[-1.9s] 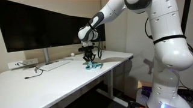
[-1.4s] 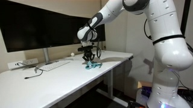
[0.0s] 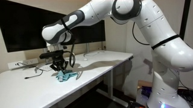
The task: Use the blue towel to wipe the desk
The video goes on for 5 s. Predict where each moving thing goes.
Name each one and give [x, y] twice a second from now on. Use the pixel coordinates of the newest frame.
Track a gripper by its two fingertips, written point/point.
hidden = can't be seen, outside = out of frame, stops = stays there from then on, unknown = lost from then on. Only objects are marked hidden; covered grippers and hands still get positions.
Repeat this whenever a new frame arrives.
blue towel: [65, 76] [48, 84] [32, 91] [26, 95] [26, 95] [25, 95] [25, 95] [25, 92] [29, 88] [36, 83] [43, 78]
gripper: [63, 75]/[62, 75] [47, 82]/[45, 82] [32, 89]/[29, 90] [26, 91]/[23, 92] [26, 91]/[23, 92] [26, 91]/[23, 92] [25, 91]/[22, 91] [27, 87]/[24, 87] [31, 84]/[29, 85] [38, 80]/[36, 80] [47, 75]/[45, 75]

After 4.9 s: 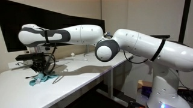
blue towel: [41, 79] [48, 75] [53, 73] [55, 72] [56, 71] [58, 69] [63, 67] [67, 65] [70, 64] [73, 63] [81, 61]
gripper: [45, 76]/[43, 76] [50, 73]/[49, 73] [55, 71]/[54, 71] [56, 71]/[54, 71] [57, 70]/[56, 70] [61, 68]/[60, 68] [65, 66]/[64, 66] [69, 63]/[69, 63] [70, 62]/[70, 62] [74, 64]/[73, 63] [83, 61]/[83, 61]

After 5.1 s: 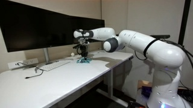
blue towel: [84, 61] [94, 58] [106, 56] [107, 55] [108, 56] [107, 55] [108, 55] [111, 54] [111, 54] [112, 54] [115, 53]
gripper: [86, 60]/[85, 60] [95, 58]/[95, 58] [107, 55]/[107, 56] [109, 54]/[108, 54] [108, 55]/[108, 55] [107, 55]/[106, 55] [109, 55]/[108, 54] [111, 54]/[111, 54] [111, 54]/[111, 54] [113, 54]/[112, 53] [115, 53]/[115, 53]

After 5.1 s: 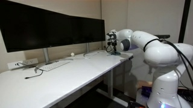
blue towel: [115, 53] [118, 53] [120, 53] [123, 53] [122, 53] [119, 54] [117, 54] [116, 55] [113, 55] [111, 55] [109, 56]
gripper: [116, 53]/[116, 53] [118, 53]/[118, 53] [121, 53]/[121, 53] [123, 53]/[123, 53] [123, 53]/[123, 53] [119, 54]/[119, 54] [118, 54]/[118, 54] [117, 55]/[117, 55] [115, 55]/[114, 55] [112, 55]/[111, 55] [110, 55]/[109, 55]

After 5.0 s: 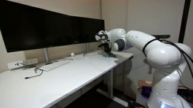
blue towel: [109, 56] [107, 56] [104, 56] [102, 57] [100, 57] [101, 57] [100, 57] [98, 58] [95, 58] [93, 59] [90, 60]
gripper: [110, 55]/[109, 55] [107, 56]/[107, 56] [104, 56]/[104, 56] [103, 56]/[102, 57] [100, 57]/[100, 57] [101, 57]/[100, 57] [101, 57]/[100, 57] [98, 57]/[97, 58] [95, 58]/[94, 58] [92, 58]/[92, 59] [88, 59]/[87, 60]

